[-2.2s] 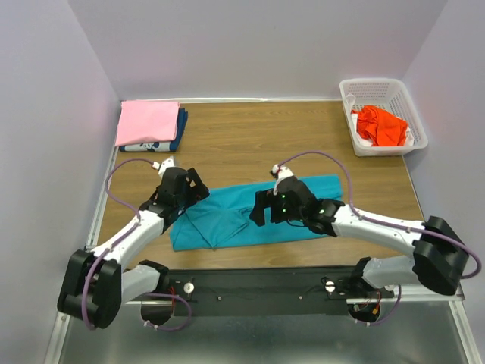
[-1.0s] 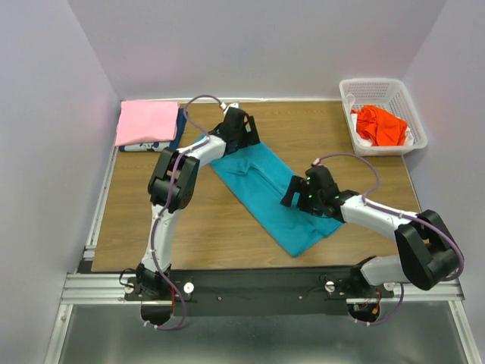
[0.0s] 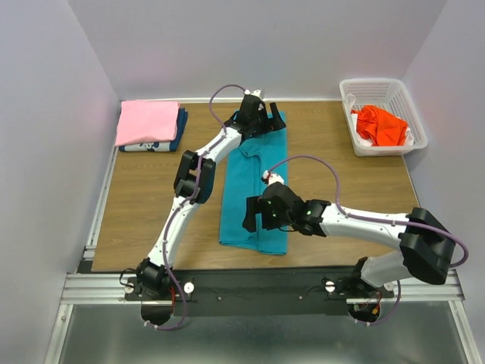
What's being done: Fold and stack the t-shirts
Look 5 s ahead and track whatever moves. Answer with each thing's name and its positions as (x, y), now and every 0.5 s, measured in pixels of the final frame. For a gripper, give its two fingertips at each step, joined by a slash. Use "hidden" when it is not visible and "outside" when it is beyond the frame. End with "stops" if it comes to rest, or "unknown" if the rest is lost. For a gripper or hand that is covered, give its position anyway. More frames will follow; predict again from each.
teal t-shirt: (255, 183) (255, 183) (255, 183) (255, 183) (255, 183) (255, 183) (255, 183) (255, 183) (255, 182) (256, 178) (257, 162)
robot's left gripper: (266, 129)/(283, 125) (258, 120)/(277, 116) (218, 192)/(240, 189) (210, 231)/(231, 226) (218, 238)/(228, 237) (225, 240)/(225, 240) (226, 241)/(226, 241) (225, 242)/(225, 242) (225, 242)/(225, 242) (230, 228)/(230, 228) (237, 183)/(237, 183)
robot's right gripper: (243, 224)/(265, 219) (260, 207)/(284, 206) (270, 209)/(294, 210) (274, 212)/(298, 216) (275, 214)/(299, 218) (271, 223)/(294, 226) (273, 246)/(286, 245) (272, 250)/(283, 250) (278, 255)/(282, 255) (279, 236)/(279, 236) (278, 193)/(278, 193)

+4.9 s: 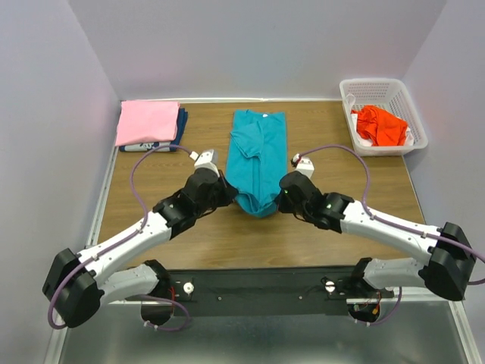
robot's left gripper: (237, 190)/(237, 190) (231, 161)/(231, 161) (233, 151)/(233, 151) (233, 153)/(233, 153) (227, 152)/(236, 151) (214, 157)/(235, 154) (200, 187)/(220, 181) (199, 191)/(219, 184) (212, 184)/(225, 179) (223, 186)/(225, 186) (223, 189)/(223, 189)
robot's right gripper: (277, 199)/(277, 199) (283, 173)/(283, 173) (282, 160)/(282, 160) (281, 160)/(281, 160) (280, 159)/(282, 159) (262, 155)/(283, 157) (226, 167)/(244, 163) (216, 154)/(233, 150) (250, 160)/(271, 161) (275, 172)/(297, 177) (276, 185)/(298, 189)

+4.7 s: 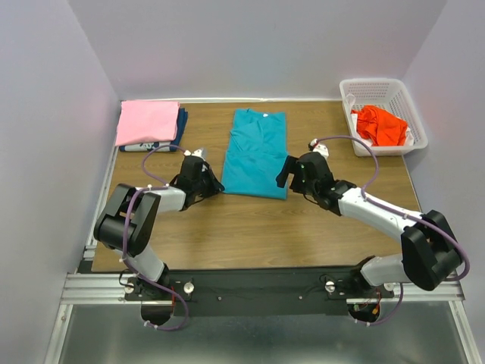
teal t-shirt: (255, 155) (255, 155) (254, 156) (252, 162) (246, 182) (241, 192) (241, 187) (243, 180) (250, 169) (257, 161) (260, 160)
robot's left gripper: (224, 187)/(224, 187) (223, 189)/(223, 189) (223, 189)/(223, 189) (218, 194)/(218, 194) (199, 189)/(199, 189) (192, 180)/(192, 180) (200, 164)/(200, 164) (209, 146)/(209, 146) (223, 132)/(223, 132) (239, 125)/(239, 125) (235, 126)/(250, 121)
robot's right gripper: (277, 178)/(300, 183) (274, 197)/(293, 198) (278, 198)/(284, 198) (274, 207)/(274, 207) (261, 228)/(261, 228) (261, 228)/(261, 228) (267, 207)/(267, 207) (273, 188)/(273, 188) (281, 174)/(281, 174) (290, 165)/(290, 165) (291, 155)/(298, 158)

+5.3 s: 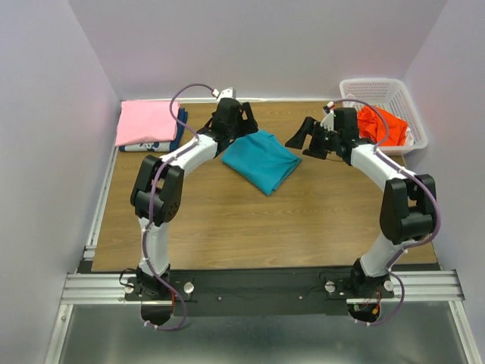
teal t-shirt: (261, 161) (261, 161) (262, 159) (262, 165) (258, 193) (258, 193) (259, 191) (260, 189) (260, 189) (261, 187) (264, 184)
robot's left gripper: (236, 129)/(255, 124) (243, 143)/(262, 139) (252, 133)/(270, 130) (245, 146)/(263, 142) (231, 170)/(251, 166) (230, 169)/(250, 165) (225, 168)/(245, 163) (217, 151)/(239, 146) (214, 189)/(235, 184) (234, 193)/(246, 190) (242, 185)/(242, 185)
robot's right gripper: (285, 146)/(301, 153) (269, 157)/(285, 163) (270, 153)/(287, 157) (271, 156)/(287, 160) (270, 178)/(289, 179) (265, 176)/(283, 178) (264, 170)/(283, 175) (282, 145)/(303, 147) (310, 163)/(331, 172) (312, 163)/(333, 172) (318, 162)/(340, 172)

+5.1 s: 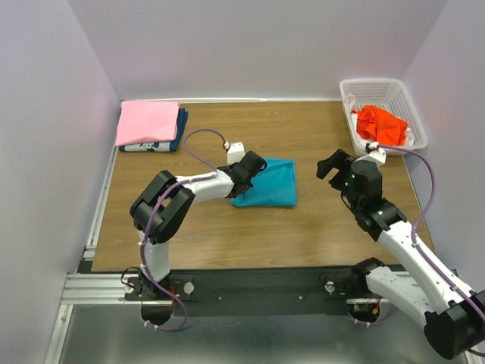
teal t-shirt: (264, 183) (231, 157) (190, 127) (173, 107) (171, 93) (167, 92) (162, 104) (155, 111) (150, 116) stops
robot's left gripper: (238, 182)/(238, 182) (207, 151)/(207, 151) (176, 115)/(176, 115) (166, 98)/(166, 98) (163, 86)/(163, 86) (156, 81)/(156, 81) (149, 88)/(149, 88) (137, 96)/(137, 96) (119, 99)/(141, 106) (112, 82)/(138, 84) (169, 89)/(197, 88)
robot's right gripper: (320, 162)/(342, 172) (327, 161)/(349, 172) (331, 161)/(354, 173) (331, 163)/(355, 174) (330, 164)/(354, 176) (331, 163)/(355, 175) (331, 164)/(355, 176) (333, 165)/(357, 176) (333, 165)/(357, 177) (335, 163)/(359, 175) (325, 169)/(348, 180)

